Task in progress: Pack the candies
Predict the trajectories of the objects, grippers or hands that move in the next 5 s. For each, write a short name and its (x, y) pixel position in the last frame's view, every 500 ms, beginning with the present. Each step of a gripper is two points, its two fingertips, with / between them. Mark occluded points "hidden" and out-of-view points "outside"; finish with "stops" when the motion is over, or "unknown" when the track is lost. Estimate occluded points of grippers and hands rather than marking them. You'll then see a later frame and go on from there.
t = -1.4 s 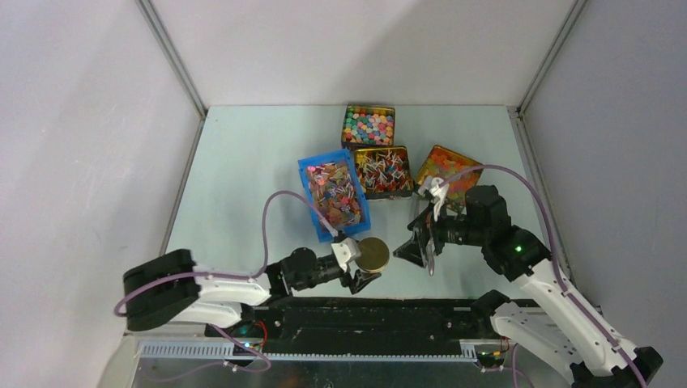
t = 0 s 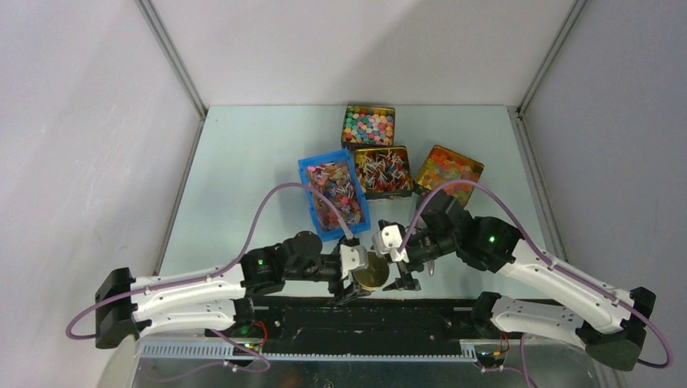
jar with gold lid: (370, 272) (370, 273) (369, 273) (366, 271) (364, 267) (362, 261) (361, 255) (359, 254) (357, 248) (361, 263) (368, 273)
robot's left gripper: (367, 261)/(371, 292) (367, 259)/(371, 290) (365, 260)/(368, 291) (362, 258)/(367, 289) (361, 254)/(367, 285) (357, 245)/(366, 275) (355, 241)/(366, 270) (354, 238)/(365, 268) (351, 235)/(362, 265) (357, 250)/(361, 282) (368, 259)/(368, 292)
robot's right gripper: (382, 288)/(371, 250) (380, 287)/(368, 250) (376, 286)/(365, 253) (372, 285)/(362, 253) (370, 282)/(362, 249) (364, 274)/(362, 241) (361, 270)/(365, 238) (362, 274)/(367, 238) (383, 280)/(388, 244) (398, 287)/(389, 247) (379, 291)/(363, 252)

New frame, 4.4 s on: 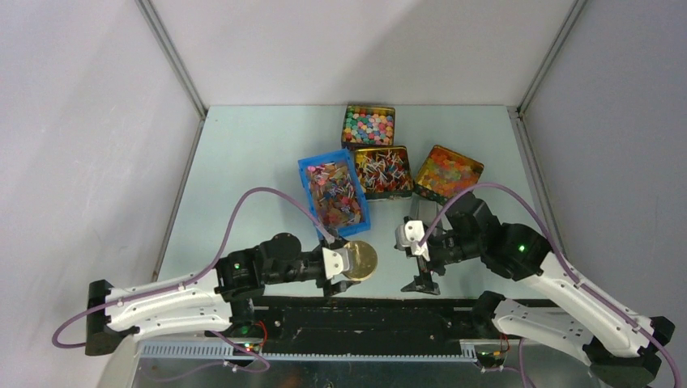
jar with gold lid: (360, 262) (368, 273) (370, 274) (370, 274) (370, 267) (368, 260) (367, 254) (368, 253) (374, 269) stops
robot's left gripper: (355, 247)/(360, 279) (366, 259)/(367, 292) (369, 260)/(369, 292) (370, 258)/(370, 291) (368, 250)/(372, 282) (360, 240)/(370, 268) (358, 238)/(368, 261) (354, 247)/(361, 265) (354, 262)/(358, 275) (353, 262)/(358, 276) (342, 250)/(357, 279)
robot's right gripper: (401, 288)/(394, 249) (380, 289)/(365, 249) (376, 290)/(360, 253) (375, 287)/(361, 253) (372, 281)/(361, 247) (366, 267)/(361, 233) (365, 261)/(364, 227) (364, 266)/(365, 234) (365, 277)/(370, 249) stops

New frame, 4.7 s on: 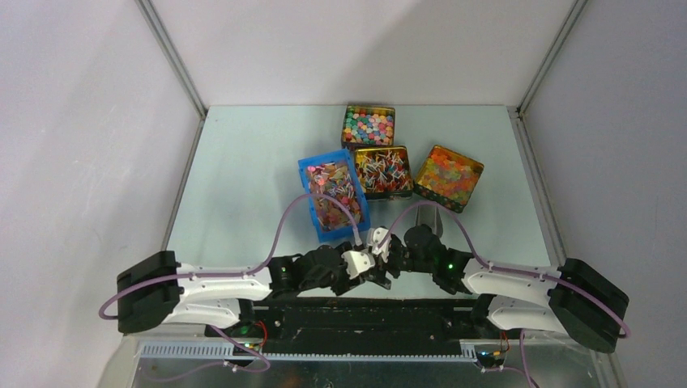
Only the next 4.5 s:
robot's left gripper: (352, 260)/(359, 278) (337, 247)/(353, 276) (333, 231)/(354, 257) (337, 217)/(360, 236) (278, 189)/(303, 192) (235, 173)/(267, 172) (237, 177)/(268, 177) (237, 170)/(264, 170) stops
robot's right gripper: (363, 276)/(369, 249) (364, 278)/(371, 248) (367, 261)/(379, 231) (375, 238)/(389, 213) (400, 204)/(422, 191) (430, 186)/(456, 181) (454, 200)/(484, 199) (452, 195)/(481, 192) (446, 195)/(475, 191) (447, 193)/(476, 190)

